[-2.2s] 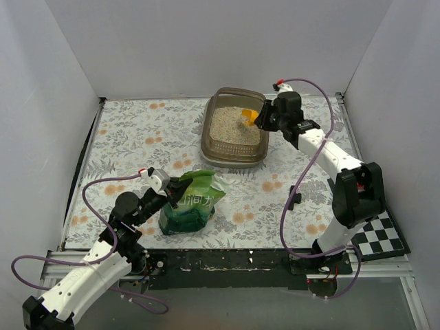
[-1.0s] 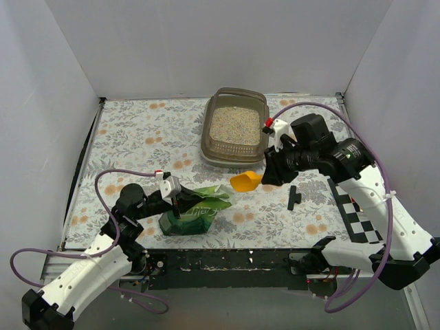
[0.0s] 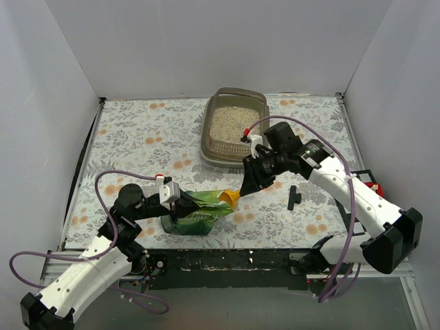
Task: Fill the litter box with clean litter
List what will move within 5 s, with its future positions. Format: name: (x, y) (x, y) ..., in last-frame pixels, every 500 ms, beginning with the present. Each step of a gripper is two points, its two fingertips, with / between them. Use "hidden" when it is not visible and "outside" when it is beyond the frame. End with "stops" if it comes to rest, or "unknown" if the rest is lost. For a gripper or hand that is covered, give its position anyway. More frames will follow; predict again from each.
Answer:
yellow plastic scoop: (236, 195) (222, 197) (219, 200) (216, 203) (215, 207) (215, 211) (223, 212) (236, 211) (243, 211) (246, 209) (247, 206)
robot's left gripper: (206, 204)/(207, 205) (205, 199)/(206, 200) (204, 198)/(205, 200) (204, 199)/(205, 200) (205, 200)/(205, 201) (204, 200)/(205, 201) (204, 200)/(205, 201) (204, 200)/(205, 201) (203, 198)/(203, 199) (198, 193)/(198, 194) (196, 191)/(197, 192)
robot's right gripper: (240, 193)/(243, 191) (226, 193)/(230, 191) (214, 196)/(218, 195) (209, 208)/(212, 207) (206, 216)/(206, 218) (207, 215)/(208, 217) (227, 212)/(228, 215) (241, 211)/(241, 214) (249, 213)/(248, 216) (253, 216)/(253, 216) (255, 214)/(254, 215)

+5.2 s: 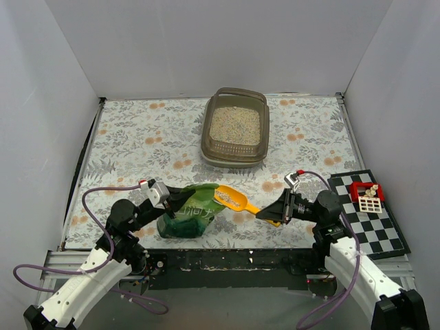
yellow plastic scoop: (247, 205) (248, 185) (250, 150) (257, 122) (252, 122) (257, 126) (251, 148) (241, 176) (231, 195) (224, 193) (216, 197)
robot's left gripper: (194, 188)/(195, 189) (192, 185)/(193, 186) (191, 185)/(192, 185) (191, 184)/(192, 185) (190, 183)/(191, 184) (192, 185)/(193, 186) (194, 188)/(195, 188) (196, 190)/(196, 191) (198, 193)/(198, 194) stops
robot's right gripper: (256, 213)/(256, 214) (256, 193)/(257, 195) (255, 159)/(256, 162) (256, 126)/(260, 128) (249, 125)/(255, 124) (259, 132)/(265, 129) (261, 183)/(265, 180) (249, 192)/(252, 190) (230, 199)/(233, 198) (221, 194)/(225, 193) (202, 204)/(206, 204)

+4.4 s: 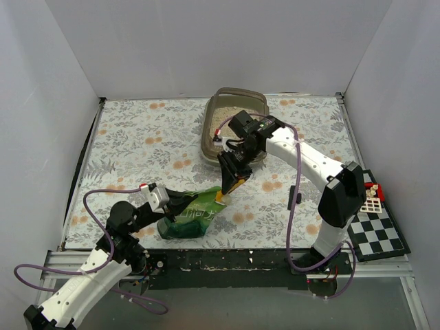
green litter bag: (191, 213) (192, 214) (186, 218) (184, 219) (184, 219) (187, 219) (188, 219) (189, 220) (190, 220) (190, 219) (190, 216)
yellow plastic scoop: (226, 192) (219, 195) (208, 204) (208, 206) (208, 208) (218, 210) (232, 211) (240, 212) (246, 215) (248, 213) (248, 205)
robot's right gripper: (223, 192)/(227, 192) (208, 202)/(212, 202) (197, 212)/(200, 214) (190, 211)/(192, 213) (197, 211)/(198, 212) (219, 209)/(219, 211) (237, 212)/(237, 213) (246, 214)/(246, 215) (252, 219)/(252, 220) (255, 216)/(255, 217) (256, 212)/(256, 214)

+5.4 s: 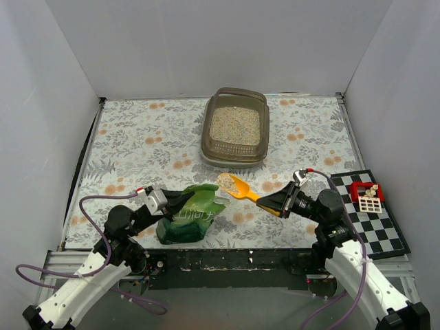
green litter bag: (190, 214) (190, 214) (190, 214) (190, 214) (190, 213) (190, 213) (200, 205) (218, 193) (223, 191) (221, 192) (217, 190)
yellow plastic scoop: (249, 195) (249, 158) (253, 126) (256, 111) hidden hidden hidden (295, 151) stops
robot's left gripper: (193, 190)/(194, 191) (194, 190)/(194, 191) (194, 189)/(194, 190) (194, 188)/(195, 189) (194, 188)/(194, 189) (194, 188)/(195, 189) (202, 182)/(203, 183) (226, 169)/(226, 170) (225, 169)/(225, 170) (209, 172)/(210, 173) (200, 170)/(201, 171)
robot's right gripper: (257, 200)/(257, 202) (256, 164)/(256, 167) (253, 127)/(256, 129) (253, 123)/(258, 123) (255, 105)/(261, 103) (280, 115)/(286, 114) (299, 156)/(305, 157) (290, 158)/(295, 159) (283, 157)/(299, 160) (269, 159)/(281, 155) (260, 178)/(265, 164)

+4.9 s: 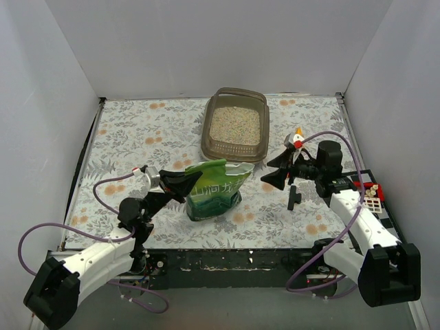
green litter bag: (217, 190) (217, 190) (217, 190) (220, 186) (226, 186) (233, 199) (234, 201) (234, 201) (234, 200) (232, 199) (230, 201)
robot's left gripper: (200, 170)/(201, 171) (201, 170)/(201, 171) (201, 171)/(202, 171) (201, 171)/(202, 172) (212, 160)/(213, 161) (215, 184)/(217, 193) (226, 179)/(227, 189) (231, 189)/(231, 191) (230, 190)/(230, 190) (222, 191)/(222, 192) (220, 193)/(220, 194)
robot's right gripper: (261, 177)/(267, 164) (256, 175)/(256, 159) (242, 174)/(240, 158) (238, 169)/(238, 169) (252, 166)/(252, 166) (259, 190)/(259, 190) (259, 191)/(259, 191) (259, 192)/(259, 192) (261, 194)/(267, 179) (262, 201)/(267, 183) (261, 201)/(262, 184)

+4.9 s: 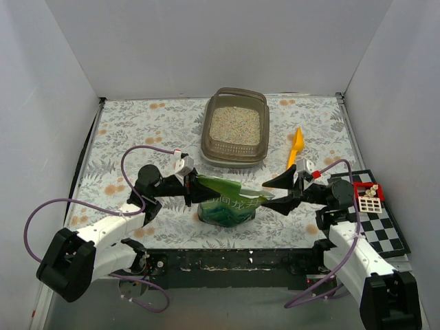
green litter bag: (230, 201) (230, 201) (230, 202) (227, 202) (228, 206) (230, 214) (231, 223) (232, 226) stops
robot's left gripper: (220, 193)/(220, 194) (220, 193)/(220, 194) (220, 193)/(220, 194) (219, 194)/(219, 195) (218, 198)/(218, 198) (213, 211)/(213, 211) (209, 227)/(210, 227) stops
robot's right gripper: (261, 202)/(262, 184) (258, 201)/(257, 184) (254, 201)/(253, 189) (250, 196)/(250, 196) (252, 199)/(252, 199) (254, 213)/(254, 213) (257, 230)/(257, 230) (255, 198)/(260, 196) (233, 226)/(235, 212) (229, 240)/(229, 223) (238, 244)/(238, 229)

